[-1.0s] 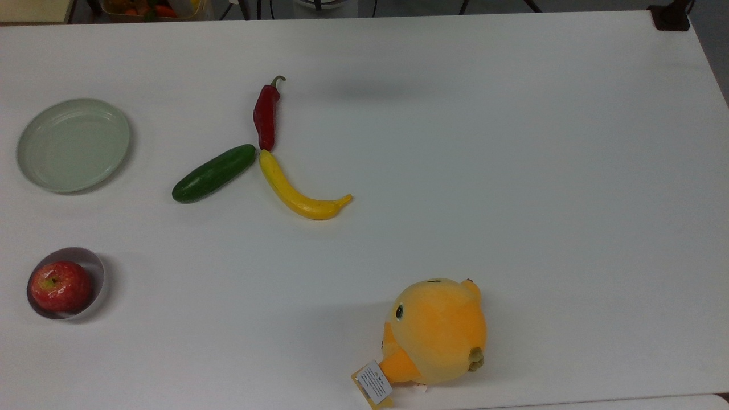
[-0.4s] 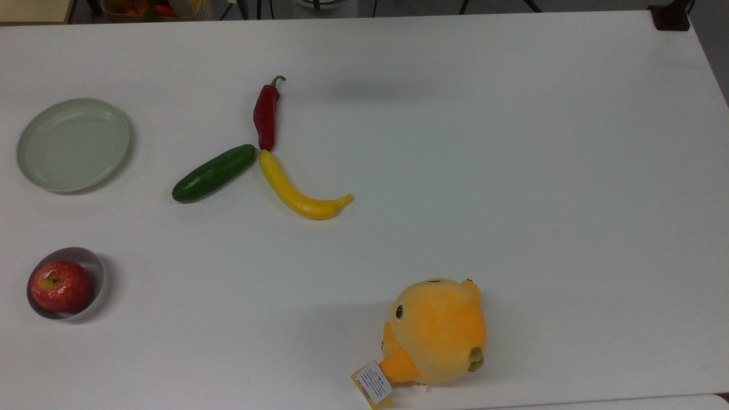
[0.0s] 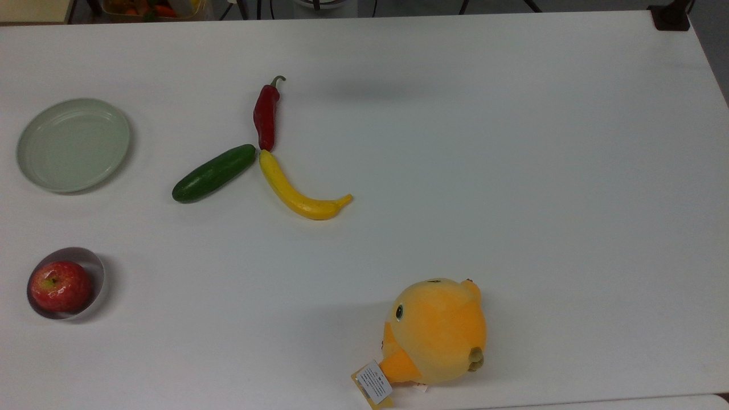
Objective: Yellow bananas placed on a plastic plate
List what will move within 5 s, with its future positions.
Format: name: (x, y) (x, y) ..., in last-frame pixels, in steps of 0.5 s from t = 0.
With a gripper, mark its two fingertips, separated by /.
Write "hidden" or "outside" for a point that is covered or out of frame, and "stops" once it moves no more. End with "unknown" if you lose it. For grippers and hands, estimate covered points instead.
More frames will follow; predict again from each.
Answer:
yellow banana: (300, 195) (300, 195) (300, 195) (300, 195) (300, 195) (300, 195) (300, 195) (305, 196) (301, 191) (270, 155) (192, 125)
gripper: (247, 13)/(310, 4) (251, 17)/(313, 8) (244, 72)/(303, 60) (227, 123)/(279, 100) (240, 173)/(286, 151) (253, 188)/(296, 165) (261, 195)/(301, 173) (278, 190)/(291, 183) (276, 187)/(288, 180) (238, 145)/(252, 139) (160, 115)/(176, 109)

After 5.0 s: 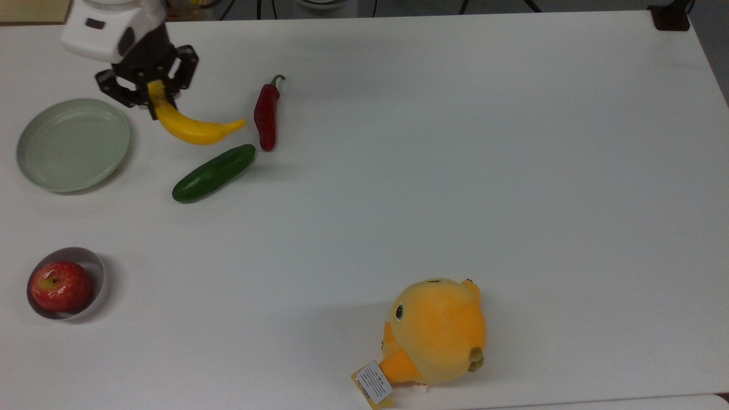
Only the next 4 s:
yellow banana: (188, 123) (117, 129) (78, 144) (67, 153) stops
gripper: (156, 114)/(172, 108) (77, 107)/(93, 101) (57, 142)/(72, 137) (41, 147)/(56, 142) (33, 151)/(64, 143) (4, 146)/(59, 135) outside/(58, 104) outside outside

